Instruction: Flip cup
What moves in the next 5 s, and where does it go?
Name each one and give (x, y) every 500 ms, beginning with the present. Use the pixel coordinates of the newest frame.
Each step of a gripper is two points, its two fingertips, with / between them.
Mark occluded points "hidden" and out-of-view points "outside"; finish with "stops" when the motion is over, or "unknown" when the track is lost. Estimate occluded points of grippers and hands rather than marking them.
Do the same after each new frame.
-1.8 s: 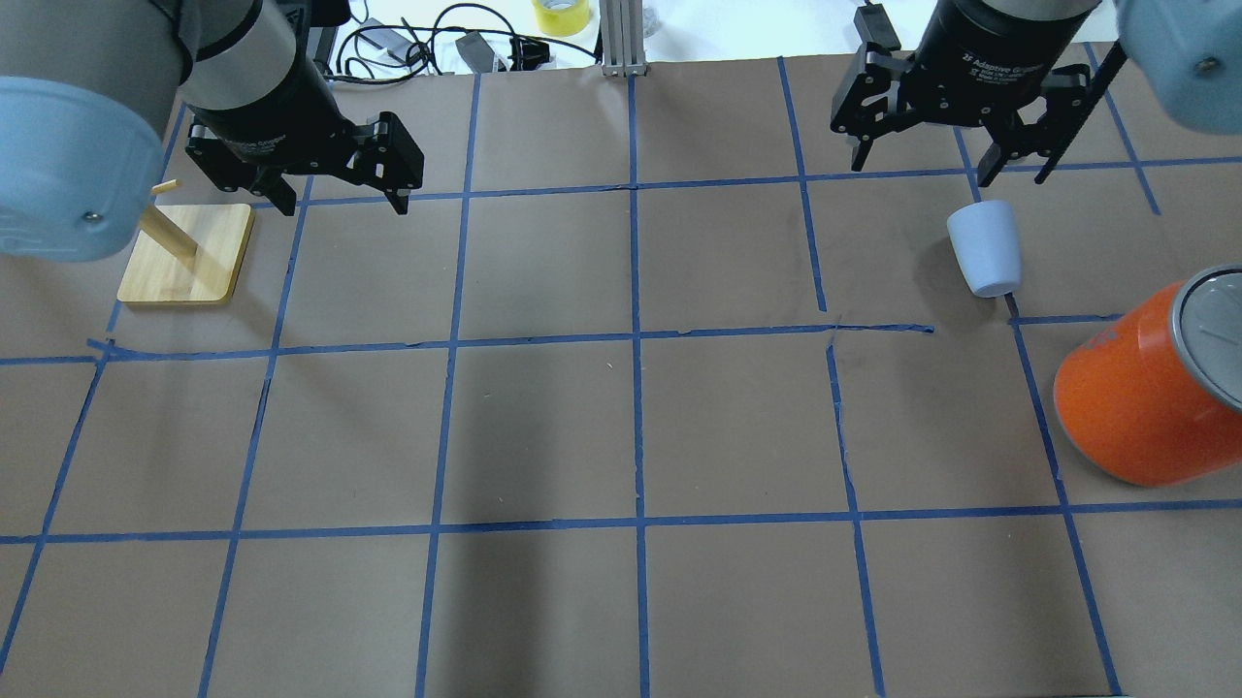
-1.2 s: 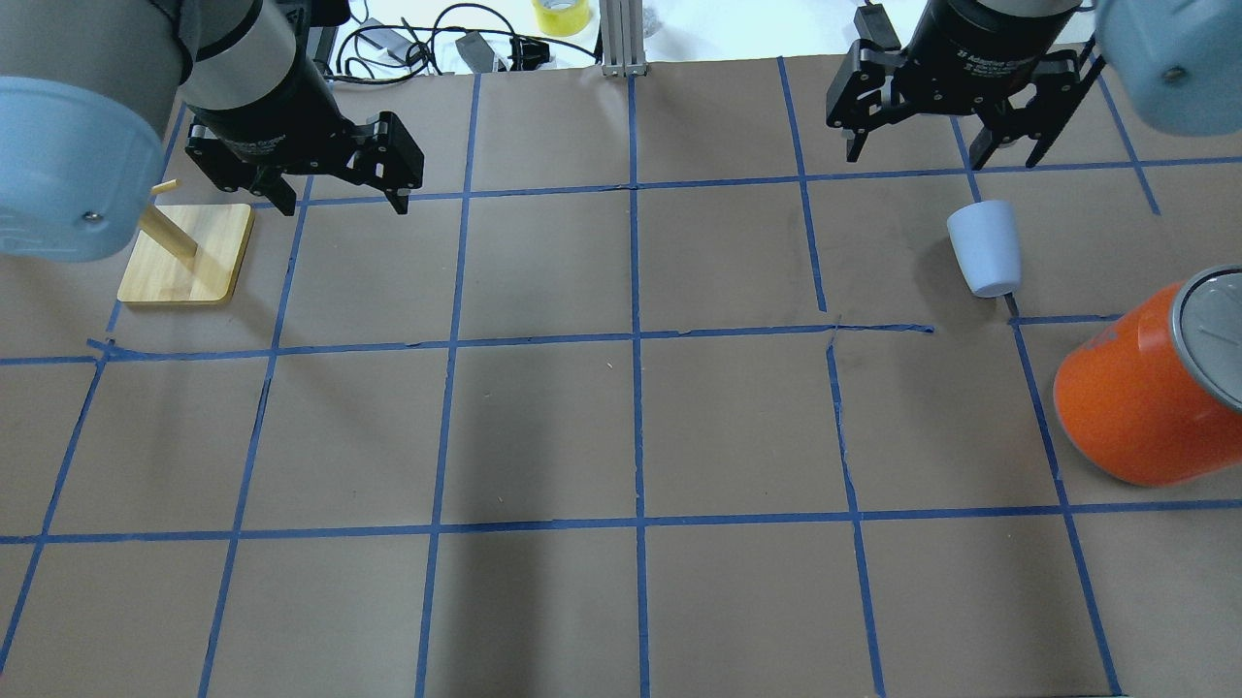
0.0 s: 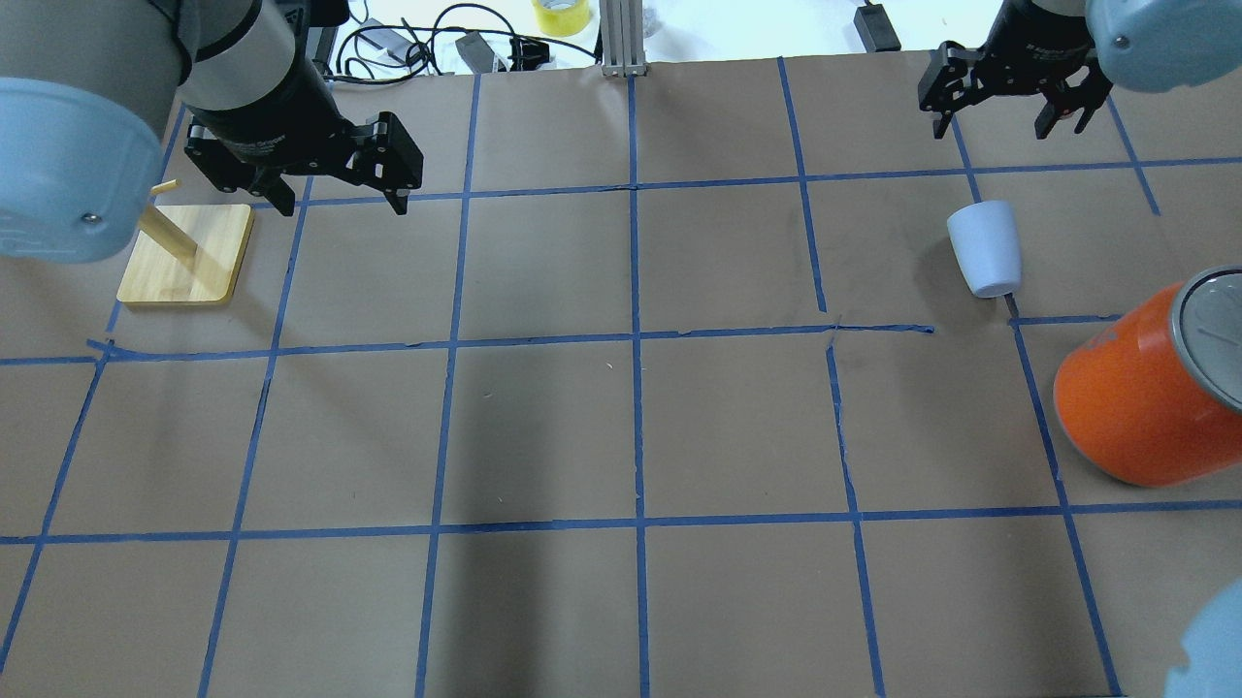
pale blue cup: (986, 248) (986, 248) (986, 248) (986, 248) (986, 248) (986, 248) (986, 248) (986, 248) (993, 252) (966, 223) (869, 220)
robot's right gripper: (940, 131)/(1033, 132) (966, 137)/(1047, 131) (968, 171)/(1042, 166) (956, 200)/(1025, 197) (947, 224)/(1014, 220) (944, 229)/(1011, 225) (941, 231)/(1006, 227) (945, 235)/(1000, 232) (969, 237)/(992, 235) (943, 208)/(963, 205) (825, 185)/(843, 178)

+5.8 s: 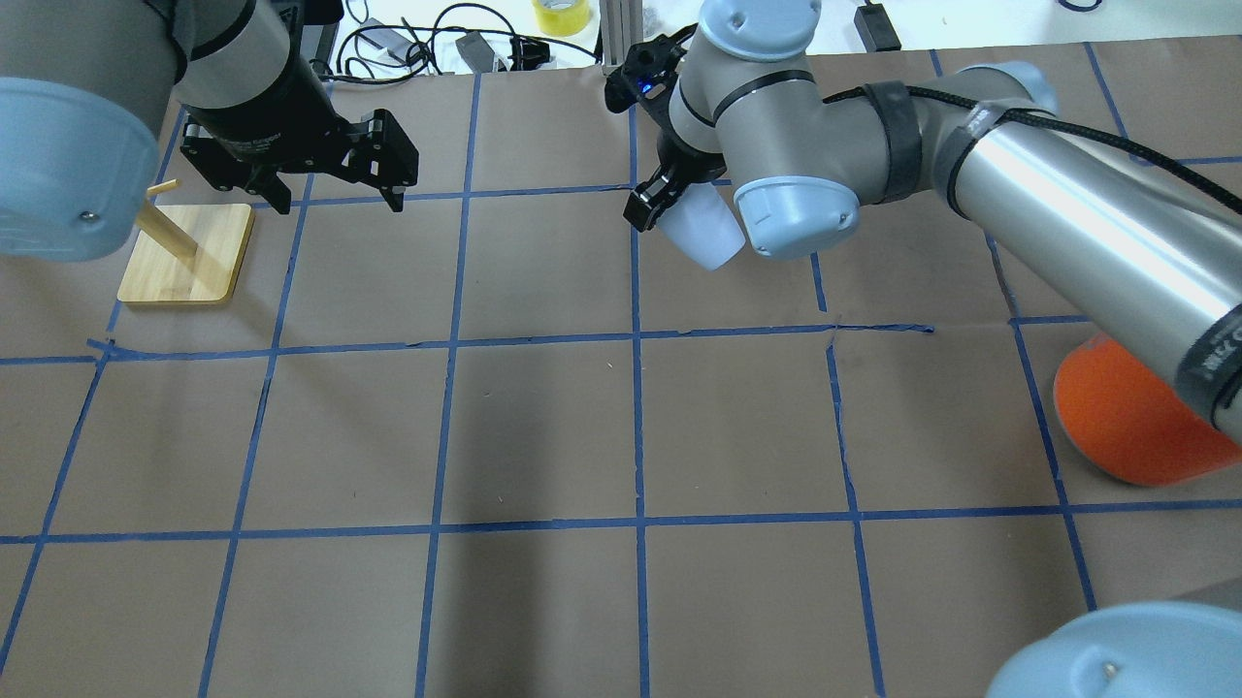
pale blue cup: (699, 223) (672, 263) hidden (648, 297) (640, 307) (634, 314) hidden hidden hidden hidden (613, 310)
robot's left gripper: (292, 206)/(395, 202) (292, 205)/(395, 202) (292, 205)/(395, 201) (292, 206)/(395, 202) (292, 205)/(395, 201) (293, 206)/(395, 202) (293, 206)/(395, 202) (293, 206)/(395, 202) (293, 206)/(395, 202) (291, 206)/(394, 202) (317, 213)/(415, 208)
robot's right gripper: (660, 209)/(674, 196) (623, 260)/(631, 243) (613, 286)/(613, 268) (620, 303)/(619, 285) (612, 317)/(610, 299) (608, 326)/(606, 309) (599, 334)/(597, 317) (589, 340)/(587, 321) (588, 358)/(582, 299) (591, 342)/(587, 279) (626, 311)/(626, 245)

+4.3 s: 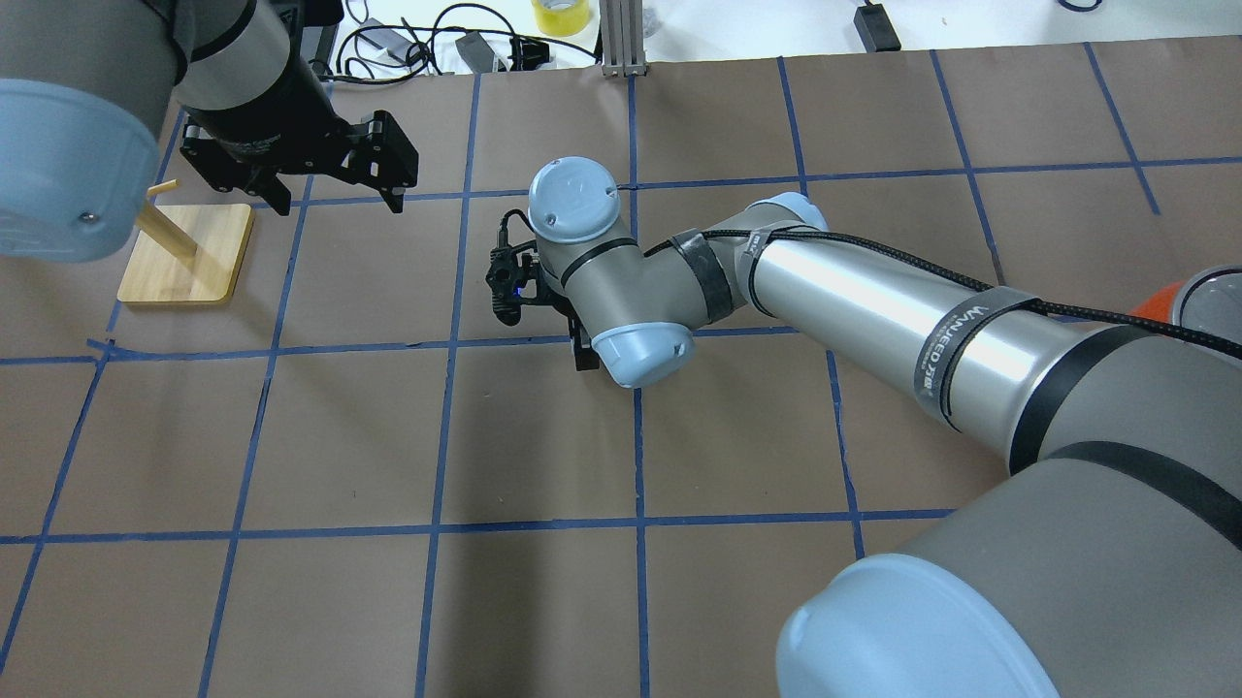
pale blue cup: hidden (613, 310) (613, 313) (613, 316) (613, 316) (613, 316) (613, 316) (616, 312) (585, 286) (503, 219) (389, 199)
robot's left gripper: (292, 206)/(394, 202) (300, 208)/(401, 204) (350, 226)/(439, 213) (419, 262)/(489, 238) (478, 276)/(532, 243) (524, 296)/(567, 260) (582, 302)/(625, 265) (606, 299)/(629, 281) (595, 278)/(603, 273) (518, 182)/(521, 181) (402, 174)/(406, 174)
robot's right gripper: (586, 354)/(581, 291) (606, 324)/(604, 259) (666, 287)/(672, 219) (764, 249)/(787, 181) (804, 242)/(864, 182) (836, 218)/(928, 180) (841, 202)/(946, 191) stops

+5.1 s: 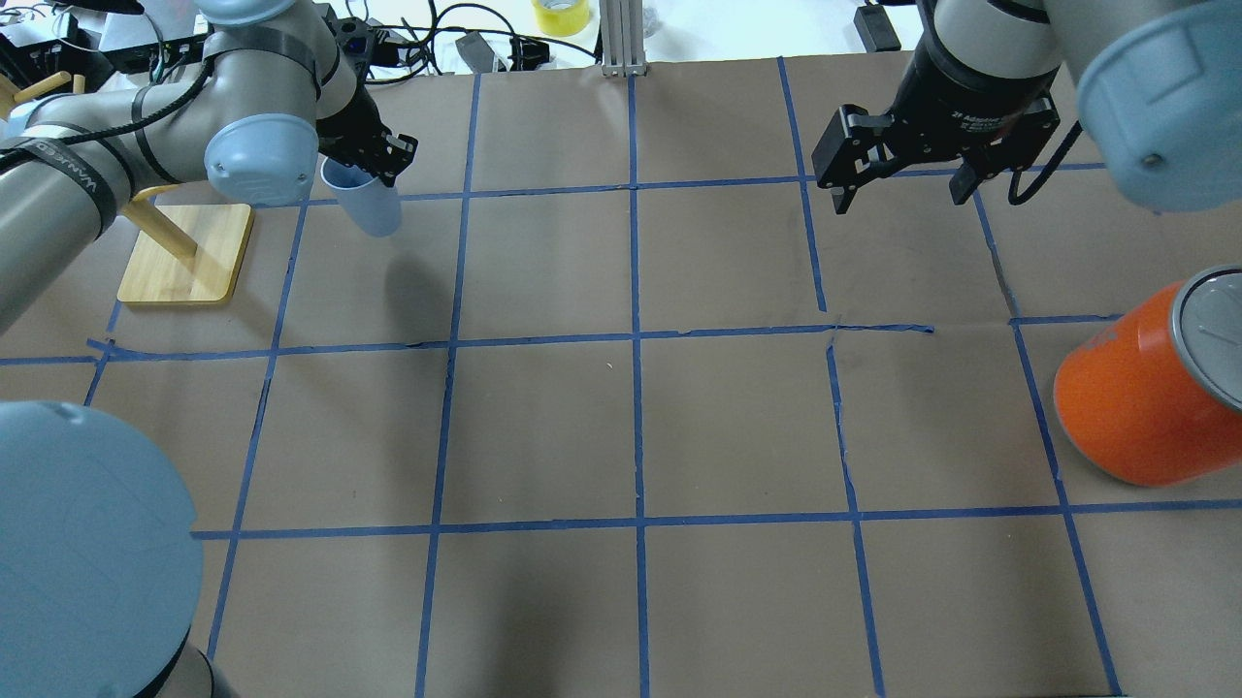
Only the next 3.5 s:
pale blue cup: (363, 196) (359, 206) (360, 218) (361, 230) stops
robot's left gripper: (388, 177)/(392, 177) (379, 187)/(383, 188) (382, 207)/(385, 207) (372, 211)/(388, 214) (329, 183)/(393, 193) (290, 176)/(374, 184) (267, 214)/(364, 221) (294, 220)/(393, 226)

